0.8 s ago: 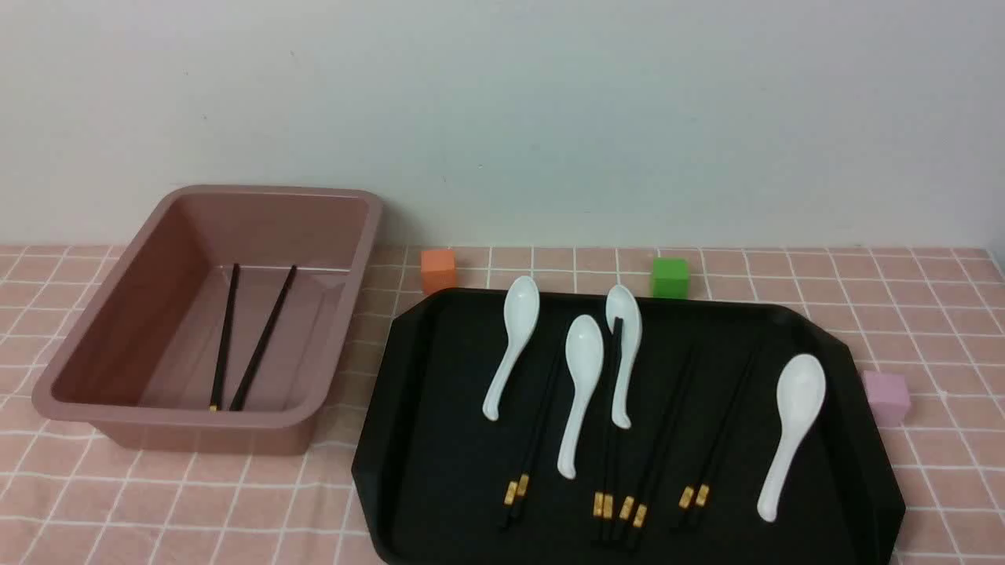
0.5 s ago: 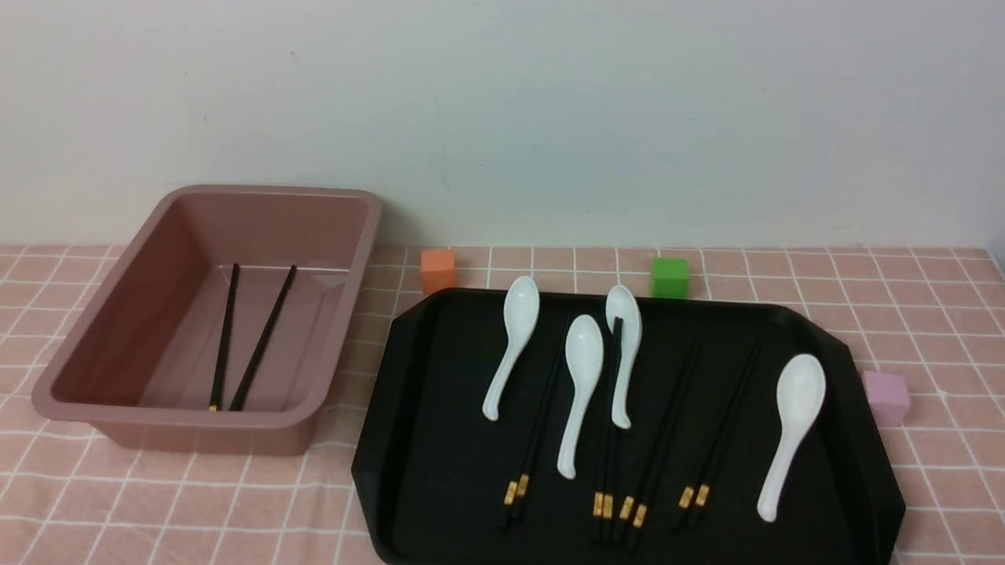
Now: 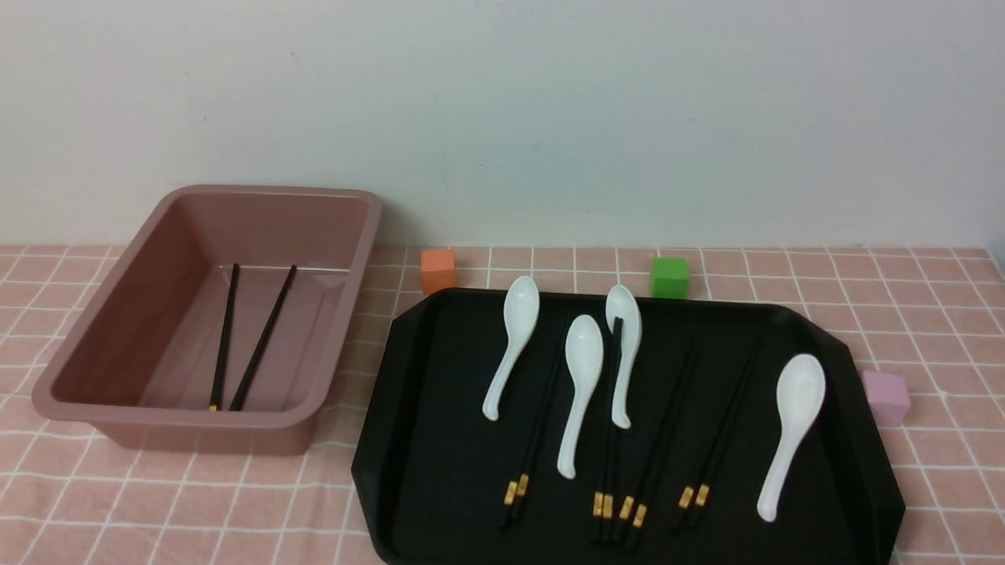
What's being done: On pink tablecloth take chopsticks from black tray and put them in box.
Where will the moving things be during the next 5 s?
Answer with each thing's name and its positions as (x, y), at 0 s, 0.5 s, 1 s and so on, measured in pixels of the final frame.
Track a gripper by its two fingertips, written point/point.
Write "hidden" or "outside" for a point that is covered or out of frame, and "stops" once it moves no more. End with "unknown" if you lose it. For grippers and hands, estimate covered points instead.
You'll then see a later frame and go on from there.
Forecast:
black chopstick with gold band: (531, 433) (531, 433) (531, 433) (531, 433) (531, 433) (531, 433) (531, 433) (531, 433) (525, 424) (360, 260) (209, 275)
black chopstick with gold band: (539, 428) (539, 428) (539, 428) (539, 428) (539, 428) (539, 428) (539, 428) (539, 428) (534, 416) (369, 252) (218, 264)
robot's left gripper: outside (4, 562)/(5, 556) (95, 493)/(103, 491) (320, 458)/(320, 458) (519, 505)/(521, 505) (512, 481)/(557, 501) (509, 472)/(553, 488) (517, 478)/(544, 488) (508, 472)/(524, 478) (338, 316)/(358, 320) (192, 336)/(211, 337)

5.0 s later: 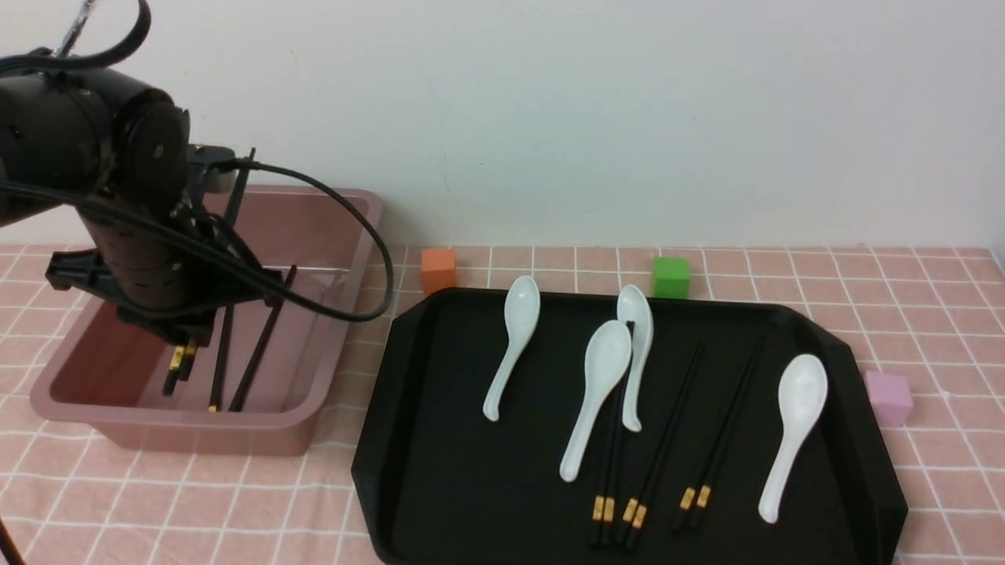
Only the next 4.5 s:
black chopstick with gold band: (209, 275) (225, 339) (216, 340) (207, 341) stops
black chopstick with gold band: (218, 264) (279, 337) stops
robot's left gripper: (192, 336)/(211, 337) (183, 328)/(234, 333) (134, 223)/(138, 222) (57, 446)/(57, 446) (66, 461)/(66, 461) (23, 539)/(23, 539) outside stops

